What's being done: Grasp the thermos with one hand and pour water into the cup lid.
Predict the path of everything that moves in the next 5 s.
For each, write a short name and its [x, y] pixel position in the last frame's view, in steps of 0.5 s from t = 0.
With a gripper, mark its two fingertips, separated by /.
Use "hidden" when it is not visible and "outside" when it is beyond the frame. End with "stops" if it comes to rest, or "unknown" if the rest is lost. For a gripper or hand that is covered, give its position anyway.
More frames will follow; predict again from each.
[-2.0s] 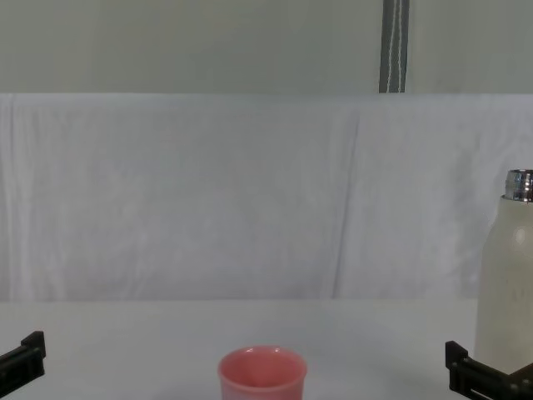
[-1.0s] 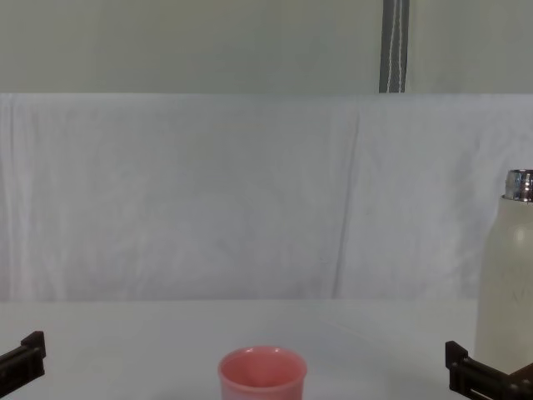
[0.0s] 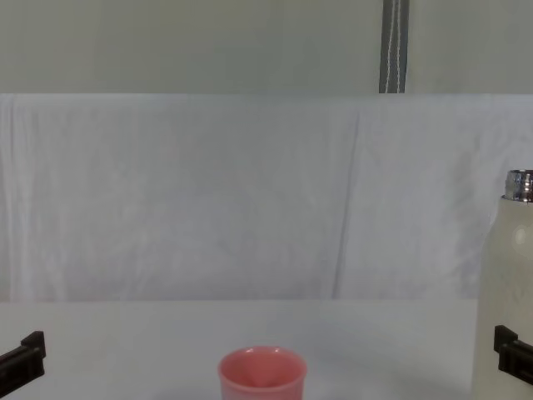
cream thermos bottle: [516, 302] [516, 302] [516, 302] [517, 300] [516, 299] [511, 299] [507, 299] [507, 299] [514, 287] [527, 267] [526, 252]
right gripper: [500, 336]/[531, 317] [501, 332]/[531, 312] [492, 321]/[531, 302] [495, 312]/[531, 294] [488, 311]/[531, 293] [478, 307]/[531, 287] [469, 302]/[531, 284] [470, 302]/[531, 284] [478, 291]/[531, 273] [492, 268]/[531, 251] [491, 255]/[531, 230]

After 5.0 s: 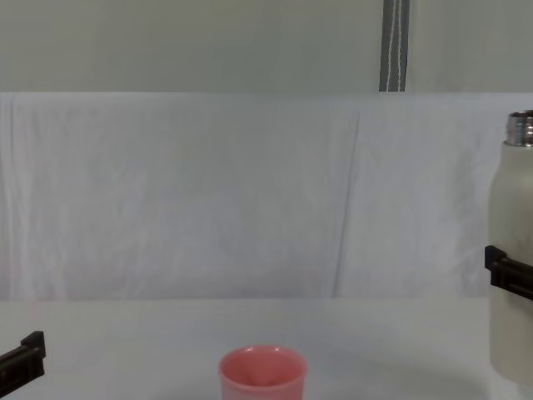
cream thermos bottle: [526, 252] [505, 240] [474, 245] [440, 263] [413, 277] [407, 285] [405, 281] [396, 274] [384, 281] [385, 295] [392, 301]
right gripper: [491, 255]/[531, 230] [466, 252]/[531, 214] [435, 266]/[509, 209] [404, 292]/[462, 219] [385, 313]/[428, 231] [382, 322]/[420, 238] [381, 319]/[417, 235] [375, 312]/[409, 228] [369, 321]/[389, 230] [372, 340]/[383, 246] [381, 348]/[387, 255]

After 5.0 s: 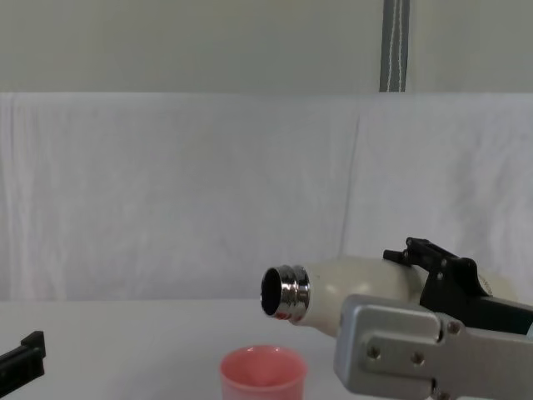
cream thermos bottle: [392, 301] [400, 303] [408, 299] [409, 290] [403, 291] [402, 290] [403, 289] [405, 288] [407, 289] stops
right gripper: [381, 348]/[387, 255] [388, 350]/[391, 257] [396, 346]/[398, 252] [397, 337]/[399, 243] [392, 338]/[392, 243] [392, 338]/[391, 243] [392, 337]/[391, 242] [394, 336]/[392, 241] [396, 338]/[394, 242] stops

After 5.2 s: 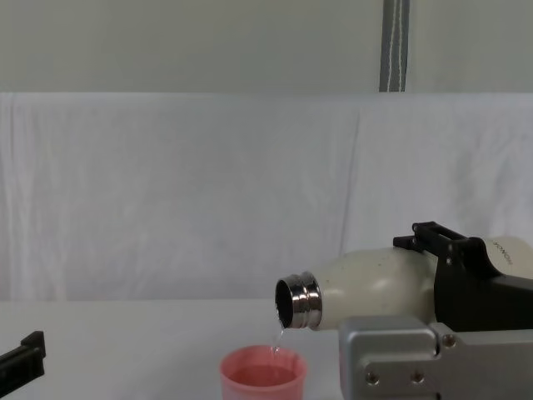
cream thermos bottle: [409, 288] [408, 289] [406, 286] [389, 273] [419, 266] [450, 259] [471, 261] [487, 262] [489, 261] [490, 261] [493, 261]
right gripper: [398, 337]/[396, 242] [397, 337]/[396, 242] [391, 333]/[396, 239] [373, 312]/[397, 222] [389, 296]/[436, 220] [406, 280]/[476, 218] [426, 277]/[505, 231] [443, 275]/[528, 241] [444, 274]/[529, 240] [446, 273]/[530, 240] [449, 272]/[531, 241]

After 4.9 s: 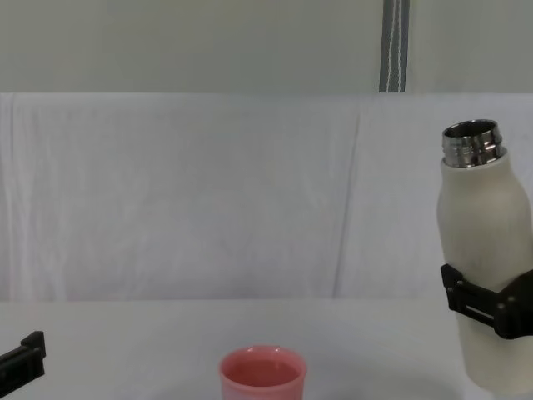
cream thermos bottle: [491, 261] [502, 266] [512, 280] [516, 290] [516, 293] [515, 296] [515, 297] stops
right gripper: [446, 273]/[531, 239] [460, 275]/[531, 249] [471, 288]/[531, 266] [476, 295]/[531, 274] [477, 297]/[531, 277] [476, 299]/[531, 279] [476, 301]/[531, 281] [476, 302]/[531, 283] [476, 302]/[531, 283] [478, 302]/[531, 283] [480, 302]/[531, 283]

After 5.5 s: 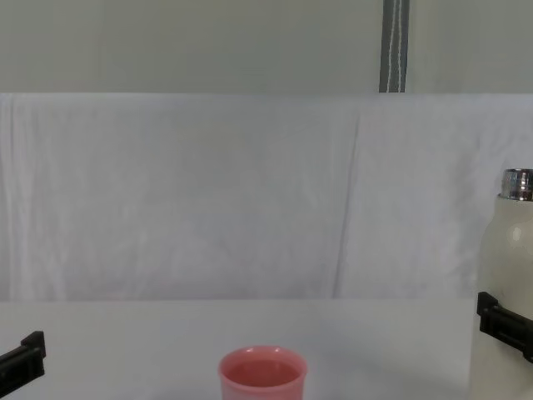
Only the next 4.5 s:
right gripper: [483, 302]/[531, 283] [493, 312]/[531, 294] [496, 326]/[531, 307] [470, 351]/[531, 331] [445, 377]/[531, 356] [416, 382]/[501, 360] [410, 384]/[494, 362] stops

